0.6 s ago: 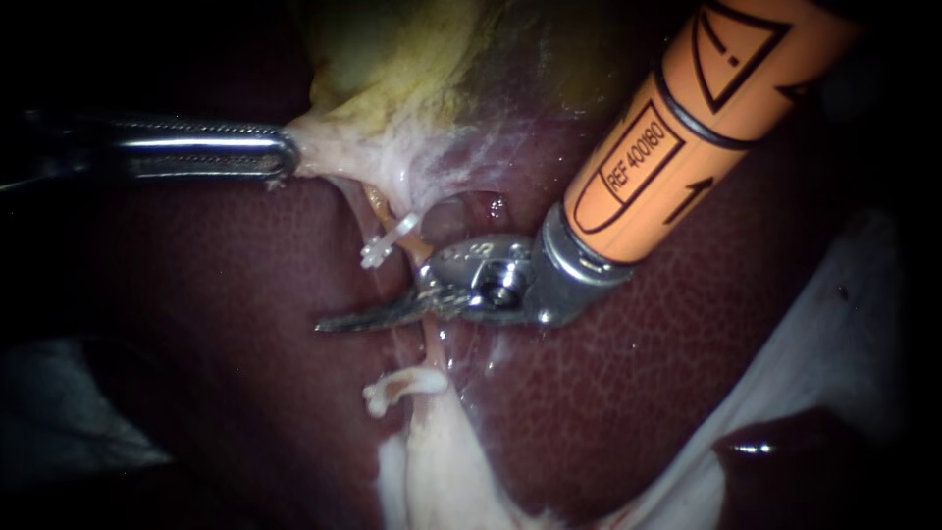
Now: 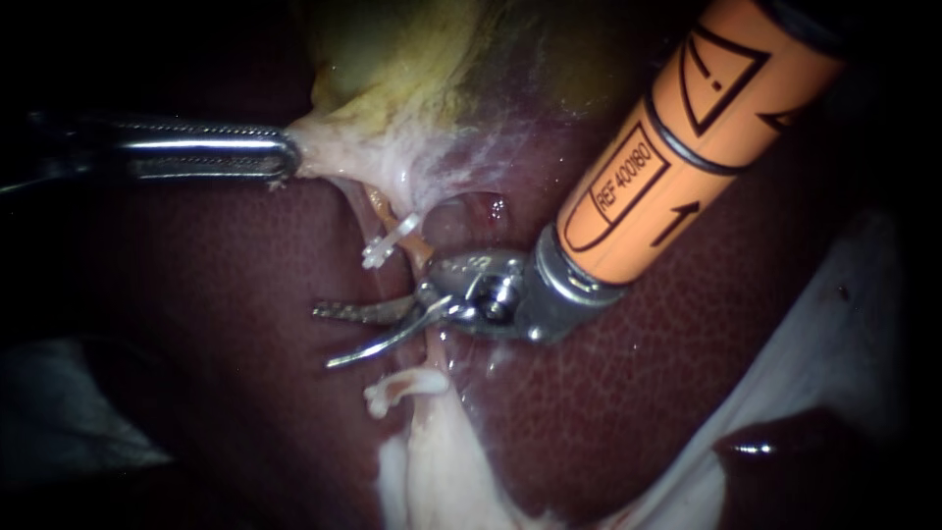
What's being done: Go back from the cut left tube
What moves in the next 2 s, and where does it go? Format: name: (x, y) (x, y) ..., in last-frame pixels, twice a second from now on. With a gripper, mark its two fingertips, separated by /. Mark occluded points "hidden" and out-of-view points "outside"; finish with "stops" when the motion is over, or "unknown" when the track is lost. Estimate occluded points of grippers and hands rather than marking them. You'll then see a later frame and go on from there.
left gripper: (297, 144)/(296, 165) (297, 144)/(296, 165) (301, 142)/(299, 162) (325, 154)/(323, 174) (361, 177)/(358, 197)
right gripper: (312, 309)/(327, 365) (437, 306)/(455, 378) (579, 250)/(587, 337) (616, 240)/(624, 332) (617, 246)/(625, 339)

